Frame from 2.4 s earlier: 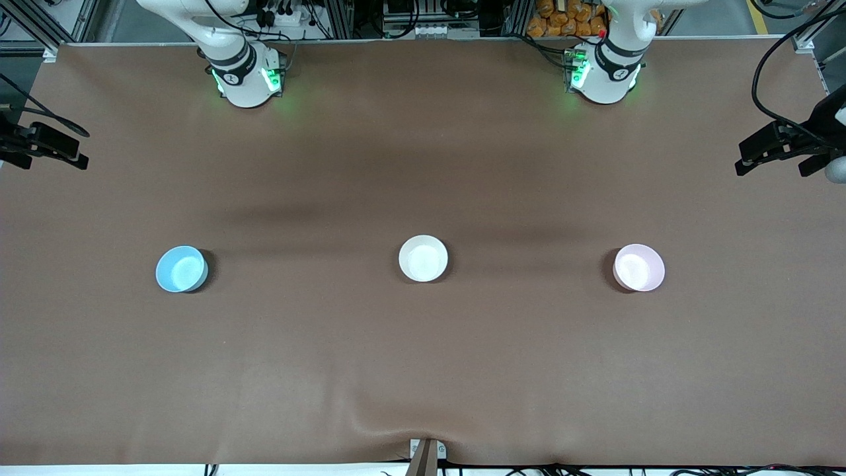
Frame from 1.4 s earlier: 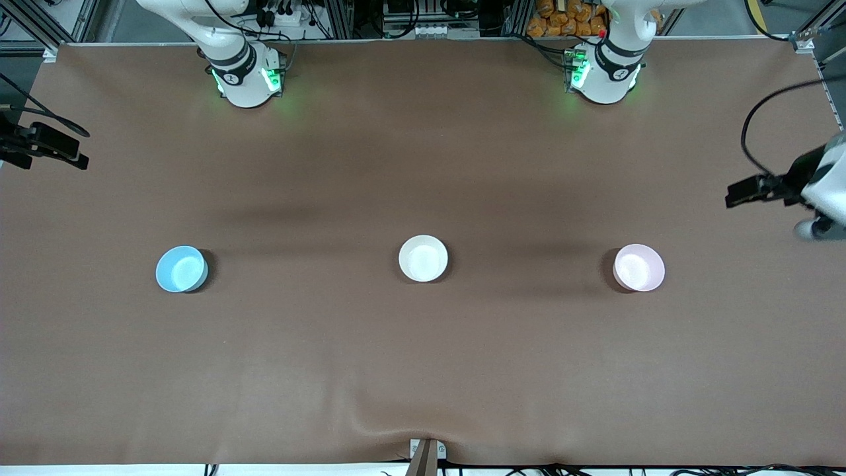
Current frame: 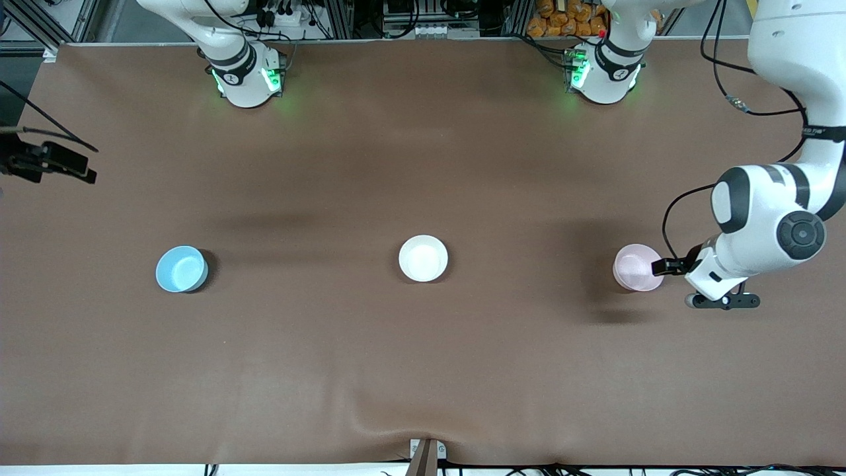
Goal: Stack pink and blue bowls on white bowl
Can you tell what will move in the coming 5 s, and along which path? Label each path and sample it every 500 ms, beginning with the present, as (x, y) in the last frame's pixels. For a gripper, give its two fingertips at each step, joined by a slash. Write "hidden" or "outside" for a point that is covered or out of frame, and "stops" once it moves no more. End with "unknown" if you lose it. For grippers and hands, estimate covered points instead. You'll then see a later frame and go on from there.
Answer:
pink bowl: (638, 267) (638, 267) (638, 267) (627, 276) (578, 282) (506, 271) (459, 256) (428, 250) (421, 251) stops
blue bowl: (181, 268) (181, 268) (181, 268) (181, 268) (181, 268) (181, 268) (182, 269) (185, 270) (174, 264) (168, 253) (171, 246)
robot's left gripper: (657, 273)/(692, 272) (651, 278)/(674, 279) (654, 275)/(667, 275) (654, 279)/(655, 279) (604, 285)/(605, 285) (531, 272)/(532, 272) (477, 252)/(479, 251) (452, 247)/(453, 247) (440, 249)/(441, 249) stops
robot's right gripper: (43, 179)/(93, 180) (64, 206)/(110, 207) (69, 230)/(112, 234) (82, 244)/(122, 249) (107, 254)/(142, 260) (131, 255)/(164, 261) (144, 257)/(174, 263) (166, 261)/(172, 263) (161, 261)/(162, 261) (139, 246)/(140, 246) (154, 241)/(155, 241)

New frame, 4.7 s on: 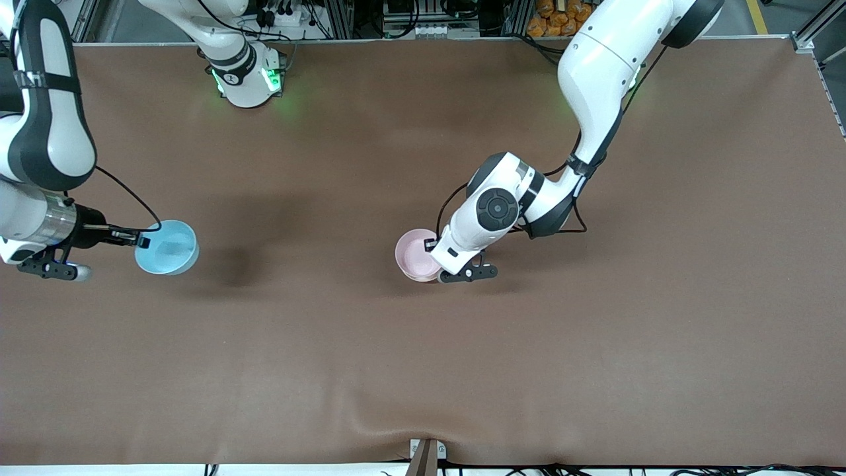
blue bowl: (167, 247) (174, 245) (174, 243) (174, 241) (199, 241) (240, 239) (285, 236) (330, 235) (385, 254) (407, 259) (416, 260)
robot's left gripper: (442, 251)/(443, 251) (437, 256)/(448, 255) (459, 273)/(495, 267) (523, 273)/(571, 275) (613, 277)/(665, 273) (629, 260)/(683, 255) (664, 247)/(719, 242) (745, 186)/(805, 182) (772, 138)/(836, 135) (761, 142)/(822, 139) (755, 146)/(815, 144)
robot's right gripper: (145, 243)/(146, 243) (153, 240)/(153, 240) (155, 240)/(156, 240) (154, 237)/(155, 237) (176, 234)/(177, 234) (195, 234)/(196, 234) (238, 230)/(238, 230) (310, 224)/(310, 225) (367, 240)/(368, 241) (390, 247)/(390, 247) (398, 249)/(398, 250)

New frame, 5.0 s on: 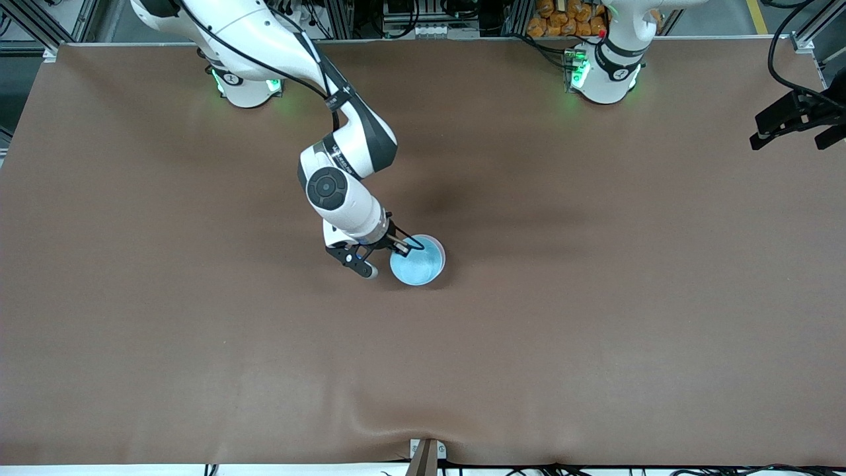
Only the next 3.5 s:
robot's right gripper: (398, 249)/(398, 250) (402, 244)/(403, 245) (398, 242)/(407, 249) (304, 242)/(338, 257) (183, 241)/(219, 250) (86, 199)/(131, 200) (65, 170)/(116, 170) (51, 168)/(102, 169)

